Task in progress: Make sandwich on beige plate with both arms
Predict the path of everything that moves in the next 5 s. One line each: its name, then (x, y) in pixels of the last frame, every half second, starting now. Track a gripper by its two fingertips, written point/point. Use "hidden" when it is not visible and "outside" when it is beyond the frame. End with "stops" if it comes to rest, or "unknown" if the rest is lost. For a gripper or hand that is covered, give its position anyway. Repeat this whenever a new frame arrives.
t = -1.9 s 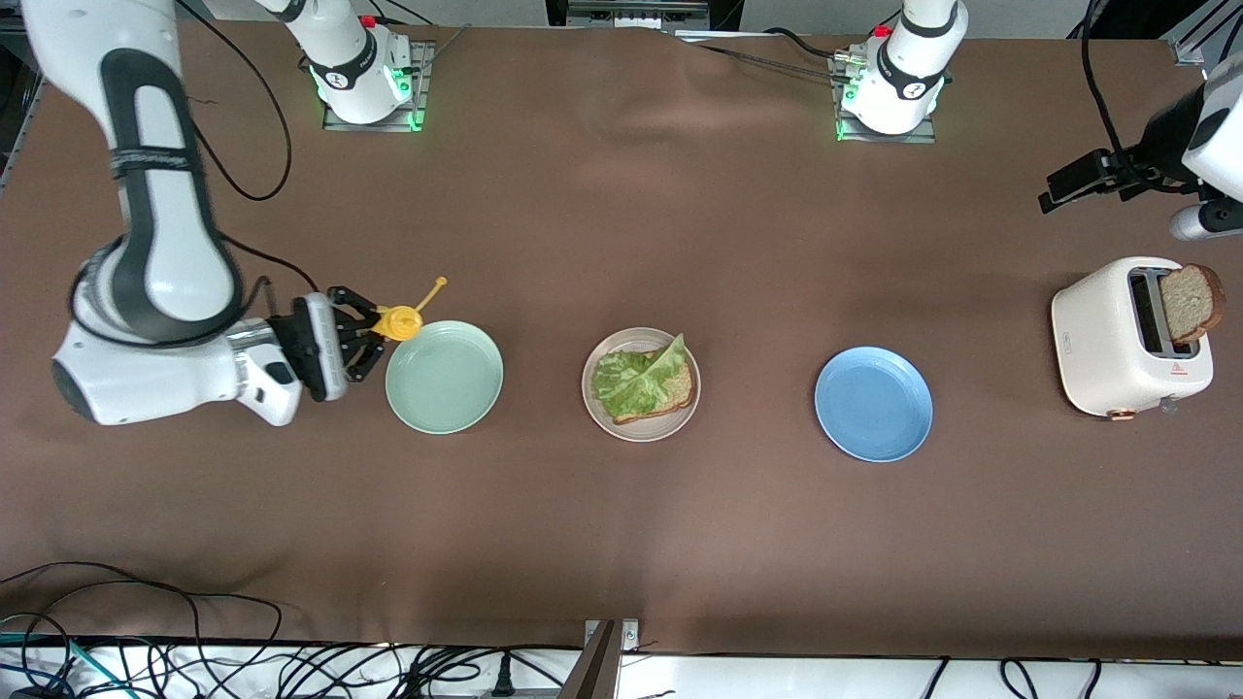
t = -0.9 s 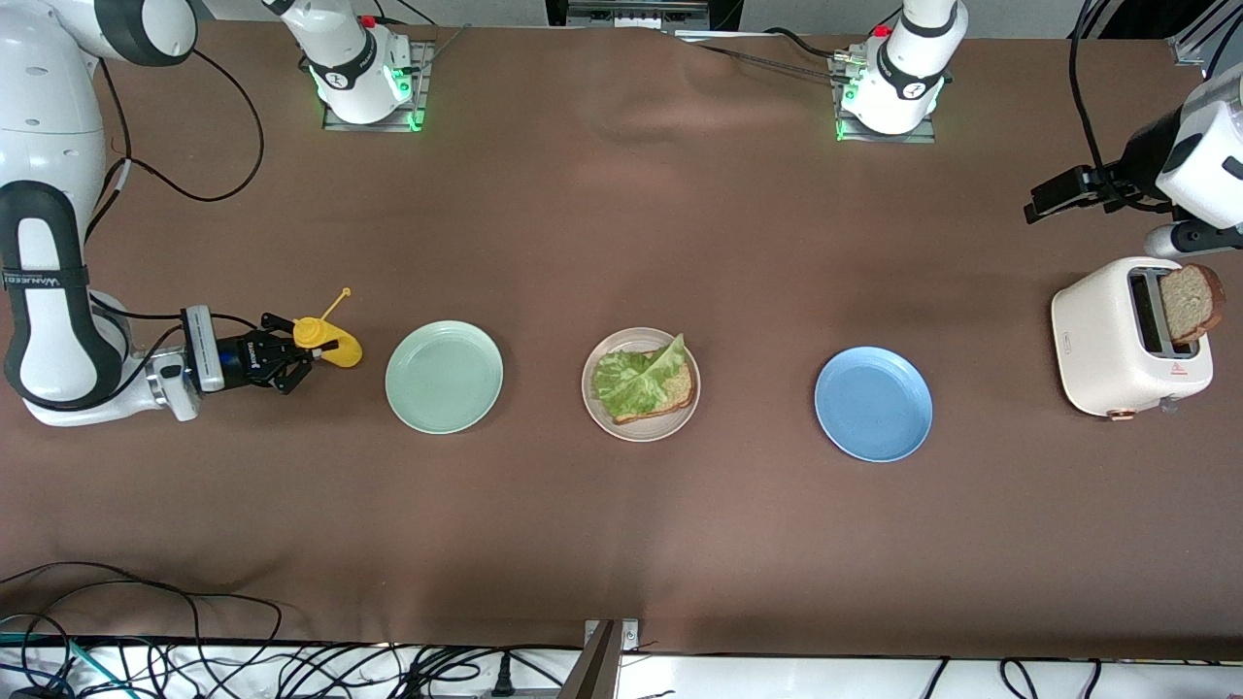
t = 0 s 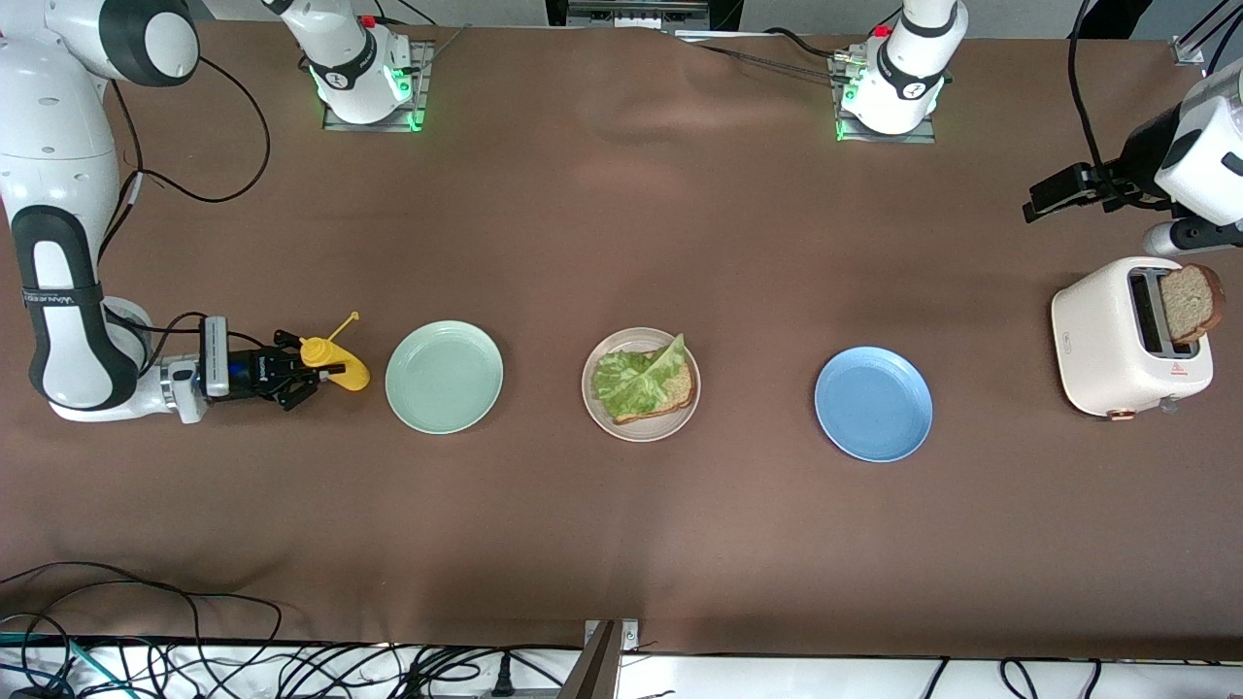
robot's left gripper: (1028, 213)/(1100, 204) (1029, 213)/(1101, 204) (1036, 214)/(1108, 204) (1071, 215)/(1144, 205) (1064, 214)/(1137, 206) (1041, 215)/(1120, 211) (1156, 227)/(1238, 226) (1241, 245)/outside (1211, 284)/outside (1192, 294)/(1238, 302) (1193, 295)/(1209, 298)
robot's right gripper: (345, 366)/(344, 359) (315, 391)/(313, 347) (228, 389)/(231, 334) (192, 375)/(205, 321) (172, 342)/(209, 301) (142, 303)/(204, 281) (112, 291)/(185, 288) (94, 265)/(169, 270) (90, 254)/(166, 259) (85, 249)/(160, 255) (77, 245)/(152, 252)

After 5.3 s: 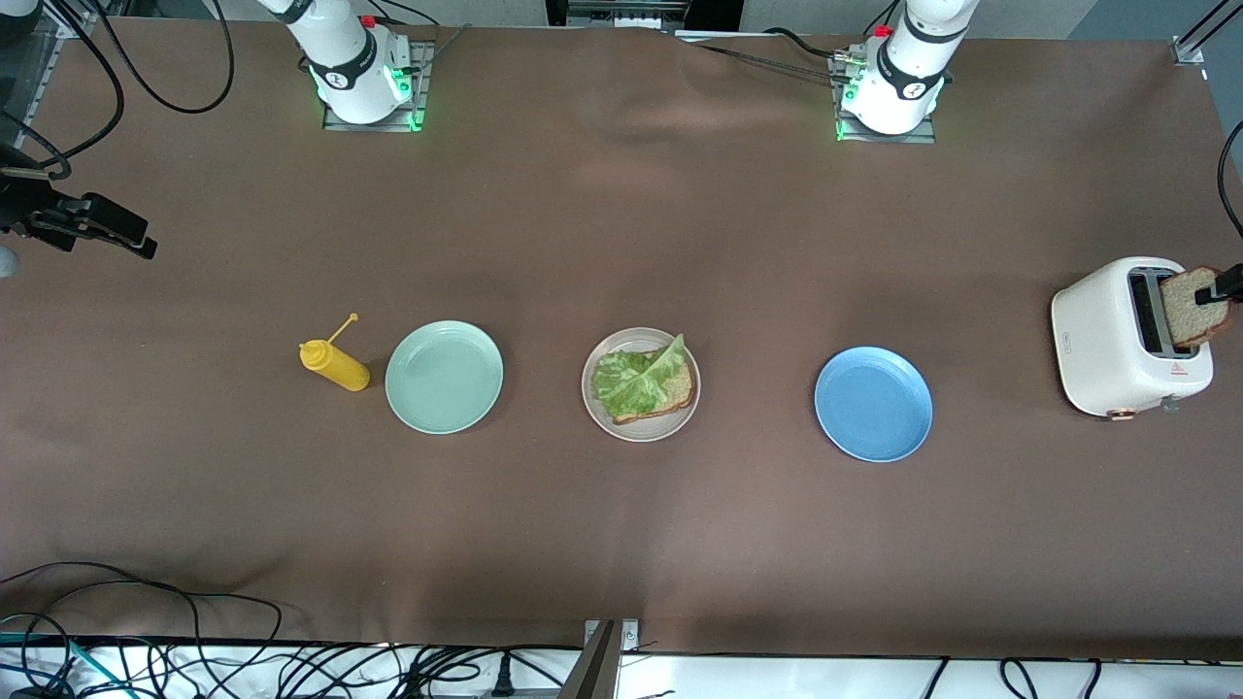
bread slice: (1193, 307) (1185, 293) (1177, 287) (1063, 308) (948, 328) (845, 343) (765, 350) (707, 360) (666, 373) (649, 377) (642, 379)
robot's left gripper: (1199, 299)/(1206, 300) (1219, 279)/(1224, 281) (1203, 269)/(1207, 271) (1092, 288)/(1094, 289) (971, 310)/(973, 310) (867, 342)/(869, 342) (791, 343)/(792, 343) (732, 351)/(733, 352) (687, 364)/(688, 364) (668, 367)/(669, 367) (659, 367)/(663, 368)

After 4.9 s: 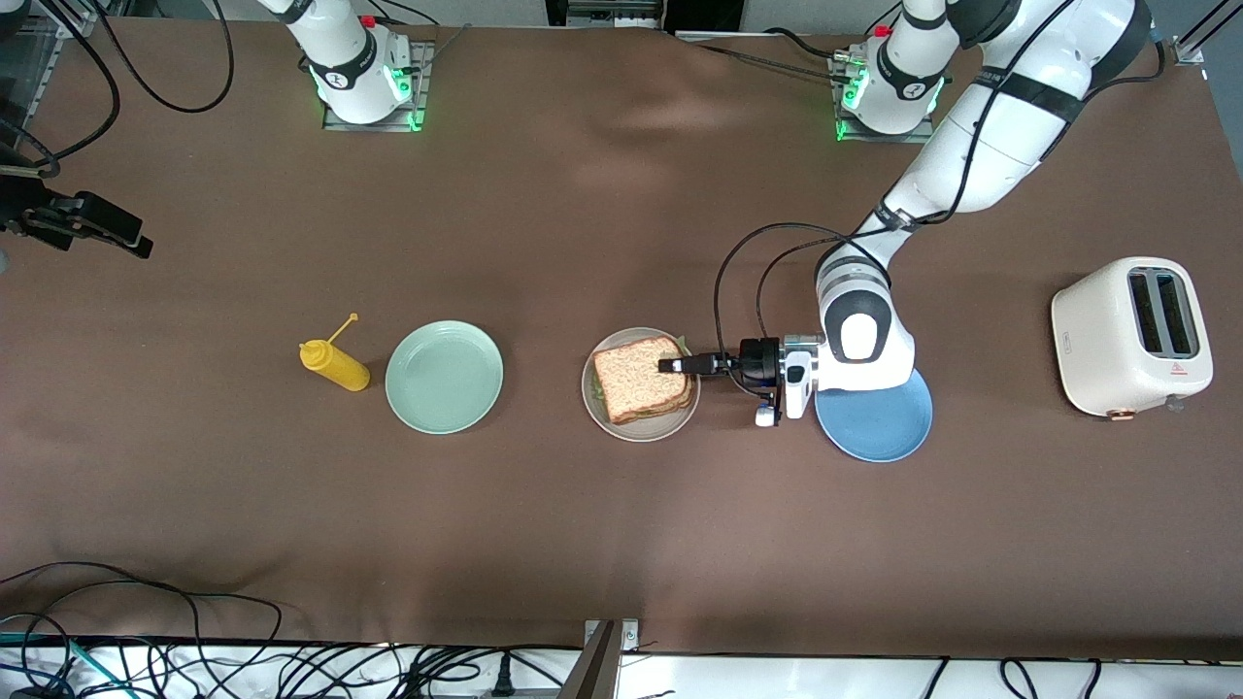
robot's left gripper: (658, 366)/(661, 366) (666, 373)/(674, 373) (689, 387)/(700, 386) (715, 385)/(737, 383) (779, 357)/(820, 360) (899, 327)/(954, 331) (969, 284)/(1034, 293) (1021, 240)/(1092, 250) (1036, 224)/(1107, 232) (1044, 198)/(1118, 208) (1046, 189)/(1121, 199)

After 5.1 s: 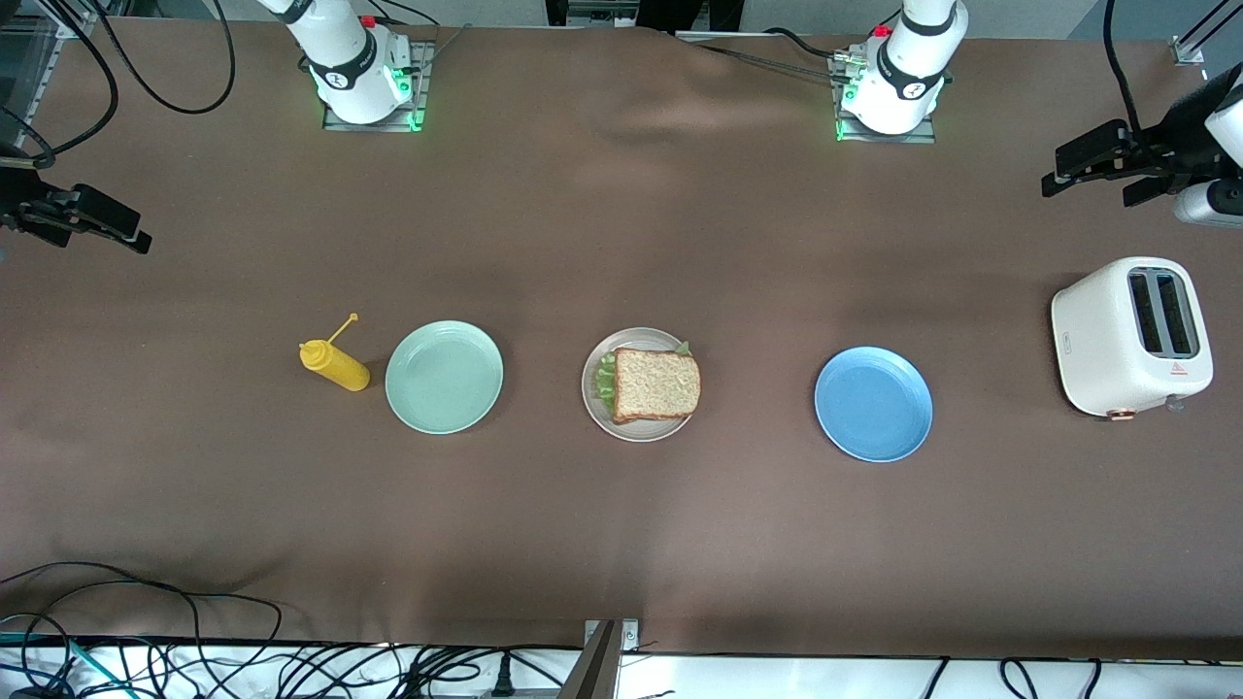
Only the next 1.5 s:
robot's right gripper: (69, 240)/(143, 246) (70, 239)/(145, 246) (76, 231)/(150, 238) (56, 212)/(132, 219)

